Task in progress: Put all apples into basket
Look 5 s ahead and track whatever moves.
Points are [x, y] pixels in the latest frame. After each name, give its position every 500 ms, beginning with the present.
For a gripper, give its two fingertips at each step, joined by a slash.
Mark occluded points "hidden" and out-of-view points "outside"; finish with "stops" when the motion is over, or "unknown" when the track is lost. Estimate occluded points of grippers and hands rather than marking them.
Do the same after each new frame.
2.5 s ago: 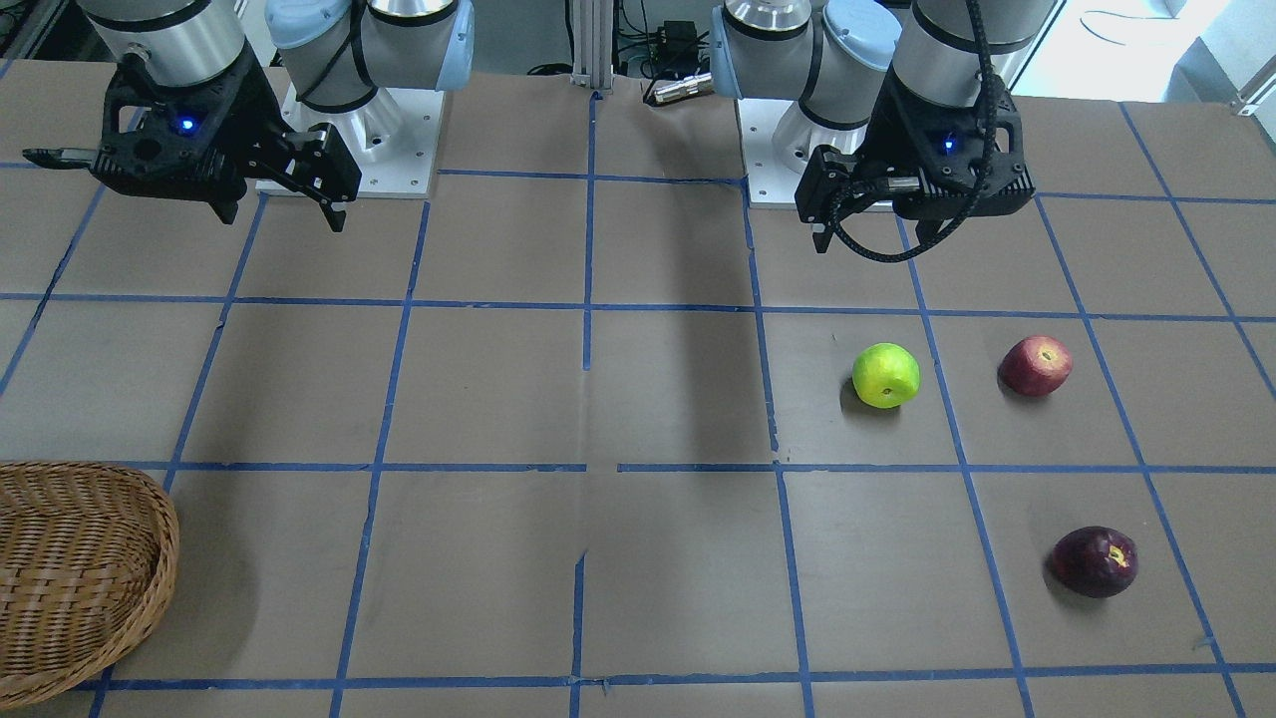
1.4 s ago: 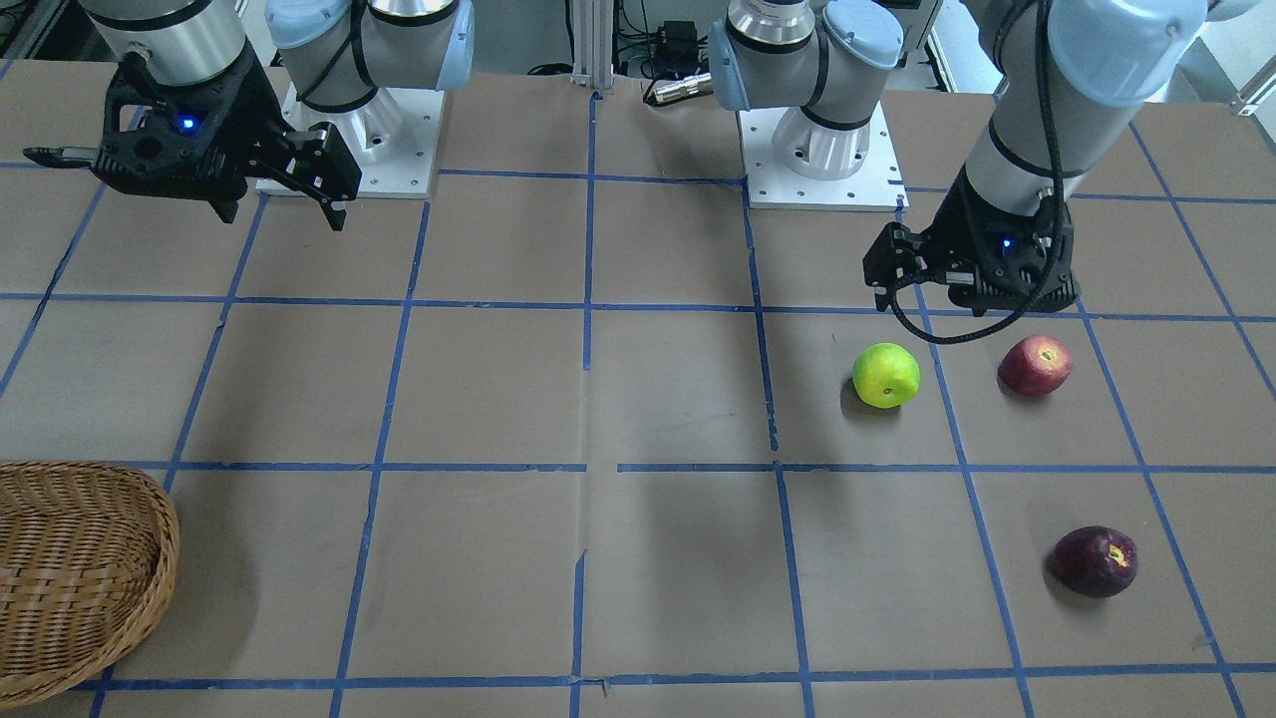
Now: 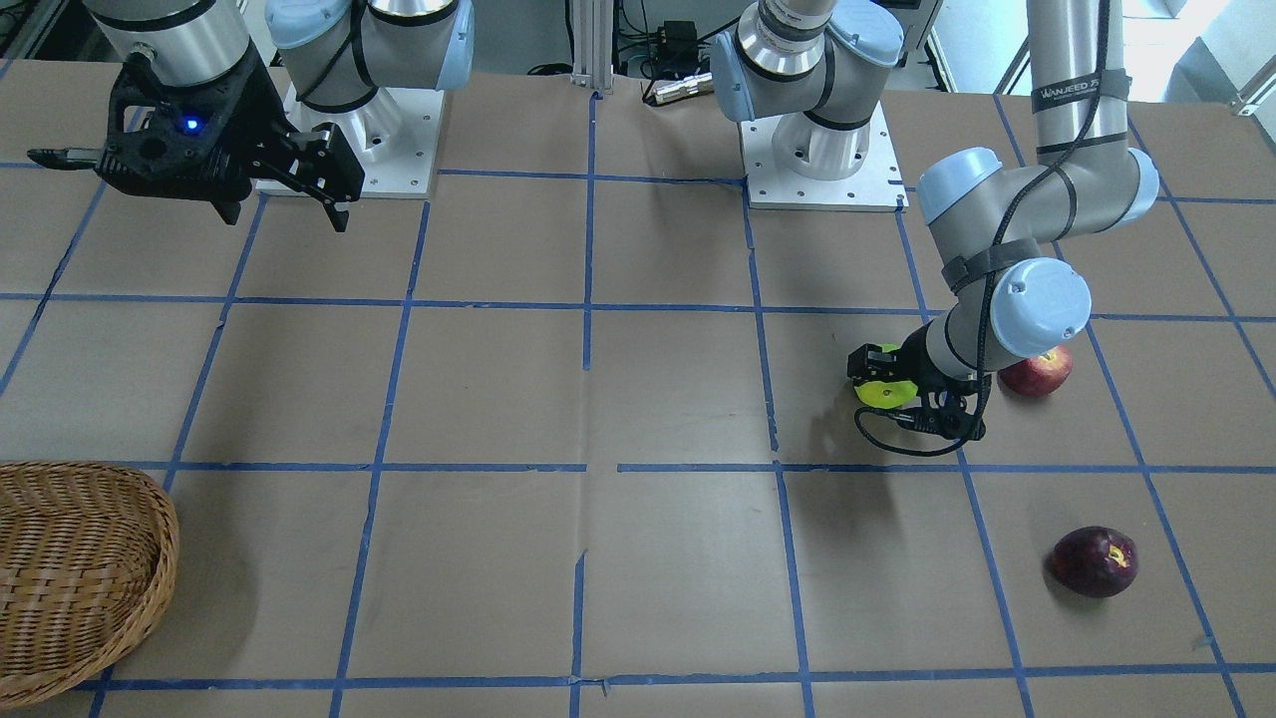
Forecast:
green apple: [885, 377] [793, 398] [702, 419] [623, 437] [609, 438] [594, 438] stops
robot's left gripper: [915, 388]/[855, 378] [912, 397]/[854, 394] [799, 410]/[738, 418] [637, 432]/[577, 444] [625, 432]/[557, 444] [730, 406]/[651, 411] [955, 373]/[871, 369] [1070, 363]/[994, 352] [1087, 382]/[1016, 368] [1067, 368]/[1000, 353] [1063, 370]/[1001, 357]
robot's right gripper: [341, 226]/[241, 219] [342, 225]/[242, 218] [342, 225]/[243, 218] [341, 225]/[241, 218] [344, 228]/[247, 221] [350, 231]/[255, 225] [367, 242]/[275, 237] [448, 296]/[365, 292] [539, 350]/[459, 354] [600, 402]/[525, 409] [613, 422]/[542, 428]

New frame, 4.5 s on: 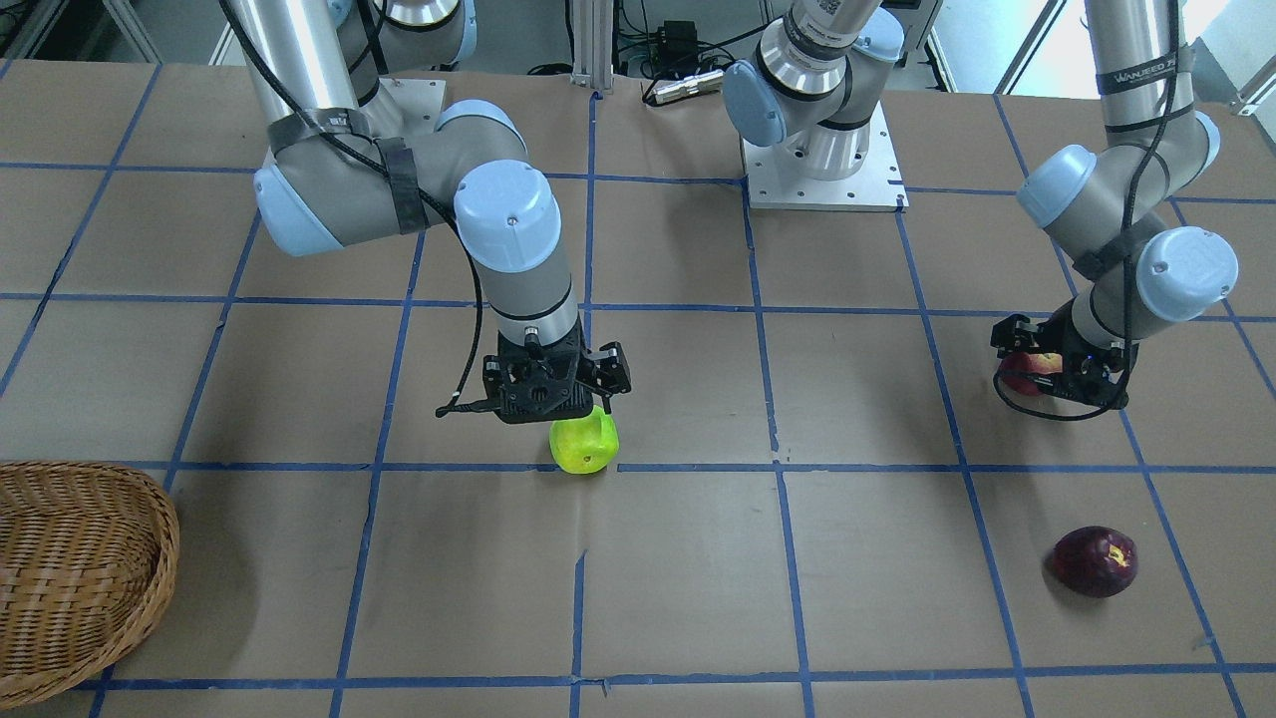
green apple: [584, 439] [584, 440] [577, 443] [554, 448] [392, 472] [142, 507] hidden hidden hidden hidden hidden
red apple: [1035, 365] [1037, 370] [1021, 379] [962, 399] [849, 420] [701, 441] [637, 443] [592, 443] stops
robot's left gripper: [1066, 368]/[1000, 353] [1063, 371]/[1001, 357] [1067, 379]/[1013, 371] [1007, 398]/[951, 393] [881, 413]/[827, 416] [734, 427]/[679, 443] [626, 427]/[574, 450] [627, 419]/[561, 448] [723, 424]/[644, 436] [950, 460]/[868, 453] [1127, 540]/[1039, 523]
robot's right gripper: [601, 404]/[527, 411] [613, 422]/[542, 429] [614, 435]/[545, 441] [604, 441]/[540, 446] [470, 474]/[398, 468] [209, 511]/[130, 500] [7, 530]/outside outside outside outside outside

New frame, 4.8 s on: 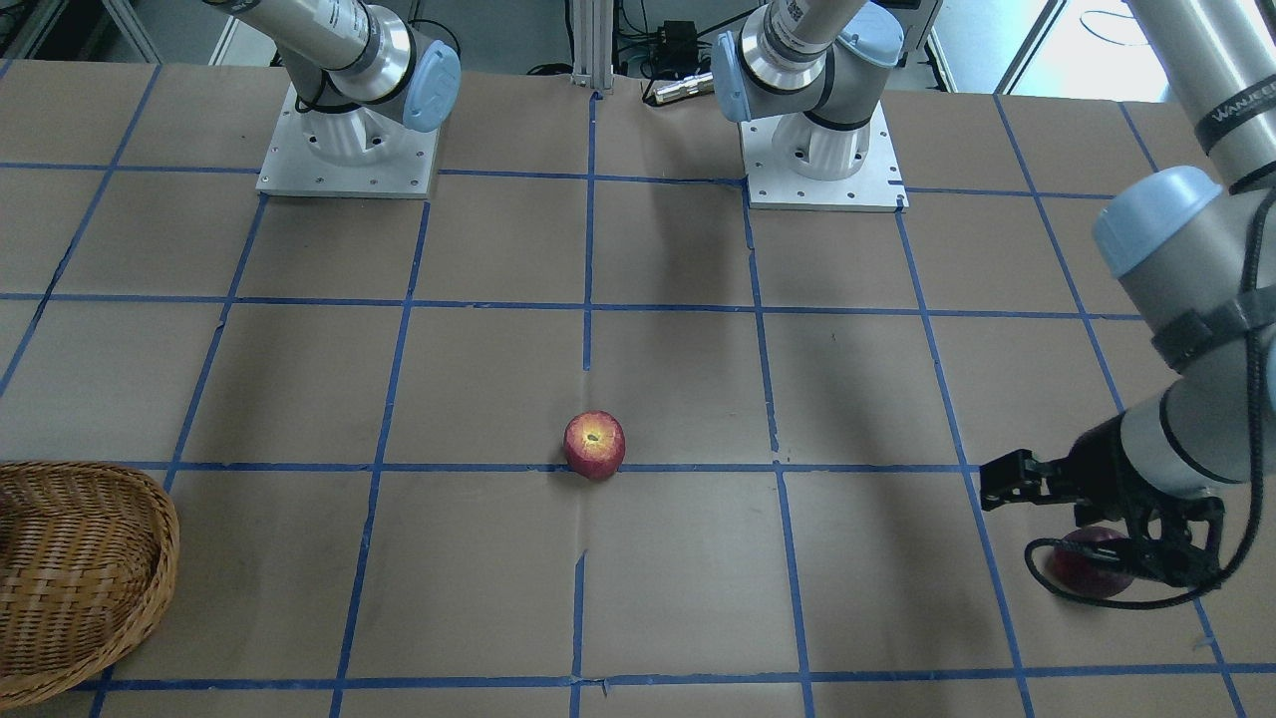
red apple: [592, 443] [592, 443] [592, 443] [592, 443] [593, 444] [594, 447] [513, 458] [384, 472] [255, 486] [139, 520] [26, 559]
dark purple apple: [1093, 560] [1093, 560] [1093, 560] [1096, 559] [1078, 550] [1016, 523] hidden hidden hidden hidden [592, 443]
robot's left gripper: [1068, 513]/[983, 499] [1177, 566]/[1091, 548] [1159, 583]/[1082, 564] [1128, 574]/[1057, 556] [1119, 564]/[1059, 548] [1052, 539]/[987, 528] [979, 504]/[915, 503] [857, 482]/[793, 493] [699, 482]/[638, 503] [621, 442]/[565, 463] [623, 437]/[551, 461]
robot's right gripper: outside [5, 465]/outside [275, 449]/[179, 445] [491, 456]/[409, 439] [601, 466]/[528, 448] [623, 460]/[554, 443] [619, 451]/[554, 435] [589, 464]/[530, 449] [358, 497]/[291, 475] [110, 529]/[34, 515] [37, 573]/outside

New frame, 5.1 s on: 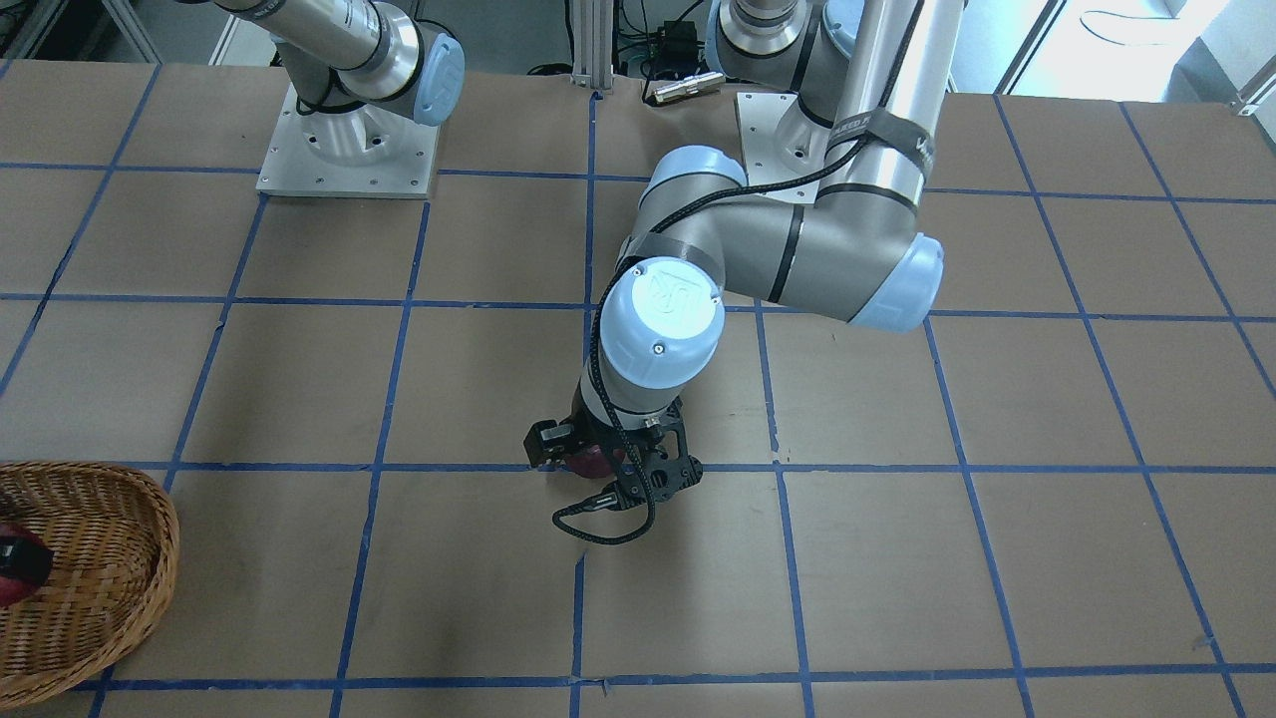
dark purple apple: [592, 443] [592, 443] [592, 443] [592, 443] [592, 443] [592, 443] [592, 444] [592, 448] [535, 456] [445, 466] [349, 482]
robot's left gripper: [631, 430]/[557, 454] [729, 311]/[640, 315] [803, 252]/[716, 242] [852, 258]/[765, 245] [891, 250]/[799, 239] [904, 251]/[810, 241] stops
robot's right gripper: [36, 574]/outside [39, 568]/outside [39, 558]/outside [140, 520]/[45, 515] [436, 469]/[347, 463] [585, 448]/[509, 432] [622, 451]/[549, 435] [633, 450]/[563, 436] [627, 451]/[567, 439] [579, 462]/[515, 446] [319, 498]/[249, 474]

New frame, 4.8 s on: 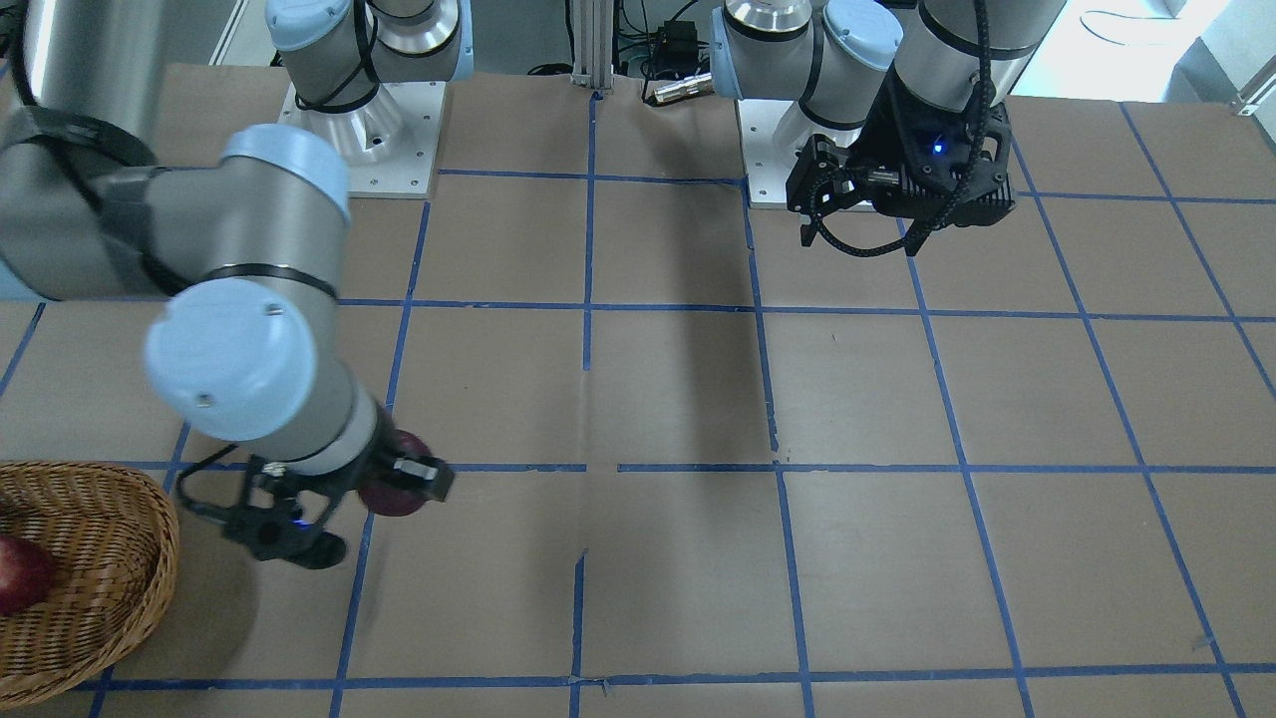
dark purple apple: [391, 473] [283, 497] [175, 522] [86, 543] [88, 549] stops
robot's right gripper: [435, 484]/[367, 462] [175, 513]/[100, 494] [102, 543]/[24, 529] [121, 552]/[47, 539] [119, 555]/[47, 542] [124, 551]/[38, 534] [98, 503]/[3, 486] [182, 392]/[77, 376] [339, 295]/[237, 283] [359, 270]/[259, 261] [362, 262]/[264, 254]

